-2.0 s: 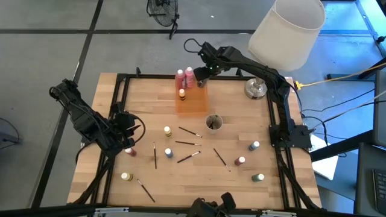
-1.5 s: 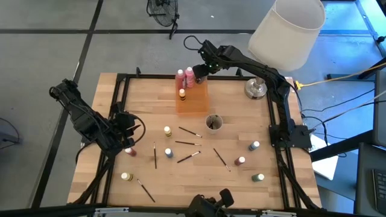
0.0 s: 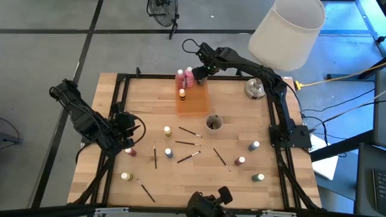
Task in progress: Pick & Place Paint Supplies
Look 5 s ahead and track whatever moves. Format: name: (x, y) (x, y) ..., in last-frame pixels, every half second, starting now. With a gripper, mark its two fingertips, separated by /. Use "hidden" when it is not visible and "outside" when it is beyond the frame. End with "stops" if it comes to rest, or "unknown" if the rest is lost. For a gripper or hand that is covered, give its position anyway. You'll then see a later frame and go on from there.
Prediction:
robot's left gripper: (138, 119)/(140, 125) (138, 119)/(140, 126) (137, 120)/(139, 126) (136, 121)/(138, 128) (135, 124)/(137, 131) (134, 135)/(135, 141) (133, 147)/(133, 154) (127, 155)/(127, 161) (128, 163)/(127, 170) (129, 173)/(126, 181) (129, 174)/(126, 181)
robot's right gripper: (204, 73)/(208, 71) (203, 74)/(207, 72) (198, 75)/(203, 73) (196, 73)/(203, 71) (191, 63)/(198, 60) (174, 77)/(177, 76) (183, 159)/(180, 155) (180, 185)/(183, 179) (195, 184)/(195, 172) (204, 193)/(209, 185) (219, 193)/(226, 187)

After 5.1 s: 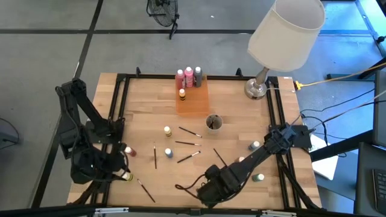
robot's left gripper: (130, 173)/(127, 180) (137, 168)/(134, 175) (142, 163)/(140, 171) (139, 166)/(136, 173) (137, 159)/(133, 166) (139, 157)/(136, 164) (140, 149)/(137, 156) (140, 146)/(137, 153) (140, 143)/(138, 150) (142, 135)/(141, 142) (145, 122)/(147, 128)
robot's right gripper: (219, 193)/(226, 187) (225, 190)/(232, 186) (230, 191)/(237, 186) (226, 190)/(232, 186) (226, 182)/(232, 179) (216, 174)/(221, 170) (197, 169)/(198, 163) (191, 169)/(191, 163) (201, 159)/(200, 153) (201, 151)/(199, 145) (211, 153)/(207, 149)

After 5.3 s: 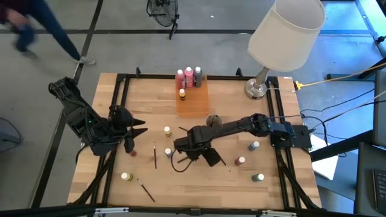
robot's right gripper: (208, 153)/(205, 148) (199, 152)/(196, 147) (202, 154)/(199, 149) (201, 155)/(198, 150) (203, 156)/(200, 151) (201, 155)/(198, 150) (203, 156)/(200, 151) (203, 155)/(201, 151) (203, 154)/(202, 152) (203, 154)/(203, 153) (210, 151)/(210, 151)

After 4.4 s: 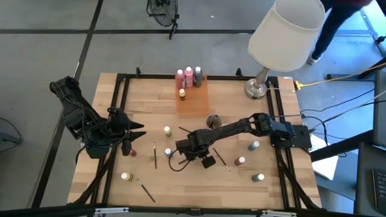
black paintbrush: (190, 159) (196, 156) (195, 154) (194, 151) (198, 134) (236, 96) (246, 64) (242, 58) (233, 71) (239, 85) (243, 98)
robot's left gripper: (144, 127)/(146, 133) (144, 127)/(146, 133) (145, 127)/(146, 133) (144, 131)/(145, 138) (143, 134)/(144, 141) (143, 135)/(143, 142) (144, 128)/(146, 134) (145, 122)/(147, 128) (145, 120)/(147, 126) (152, 108)/(155, 111) (170, 117)/(174, 119)
robot's right gripper: (203, 154)/(203, 153) (209, 151)/(209, 151) (211, 149)/(211, 149) (210, 150)/(210, 150) (213, 136)/(213, 136) (231, 97)/(231, 97) (259, 59)/(259, 59) (259, 50)/(259, 50) (247, 64)/(247, 64) (266, 66)/(266, 66) (255, 89)/(255, 89)

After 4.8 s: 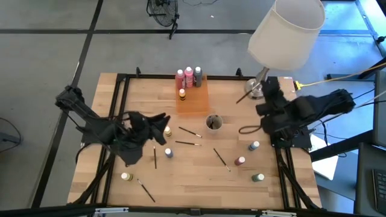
black paintbrush: (249, 93) (235, 105) (224, 115) (221, 117) (218, 119) (216, 120) (215, 121) stops
robot's left gripper: (166, 114)/(170, 116) (171, 121)/(175, 124) (169, 130)/(172, 134) (168, 133)/(171, 137) (167, 133)/(171, 137) (167, 133)/(170, 138) (167, 135)/(170, 140) stops
robot's right gripper: (261, 82)/(261, 82) (248, 95)/(248, 95) (235, 101)/(235, 101) (231, 101)/(231, 101) (230, 102)/(230, 102) (228, 104)/(228, 104) (228, 104)/(228, 104) (228, 105)/(228, 105) (228, 107)/(227, 106) (228, 109)/(225, 107) (231, 103)/(226, 99)

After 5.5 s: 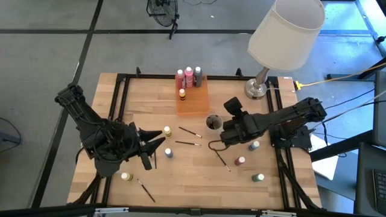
robot's left gripper: (163, 132)/(166, 138) (162, 134)/(164, 139) (160, 123)/(162, 128) (167, 119)/(170, 125) (174, 112)/(177, 119) (169, 99)/(171, 106) (168, 105)/(171, 111) (170, 102)/(172, 108) (167, 102)/(171, 110) (168, 110)/(172, 119) (166, 113)/(171, 120)
robot's right gripper: (237, 110)/(233, 105) (230, 118)/(228, 110) (244, 114)/(248, 103) (280, 107)/(278, 96) (303, 120)/(295, 110) (286, 126)/(281, 116) (273, 124)/(271, 113) (272, 122)/(270, 111) (271, 121)/(270, 110) stops

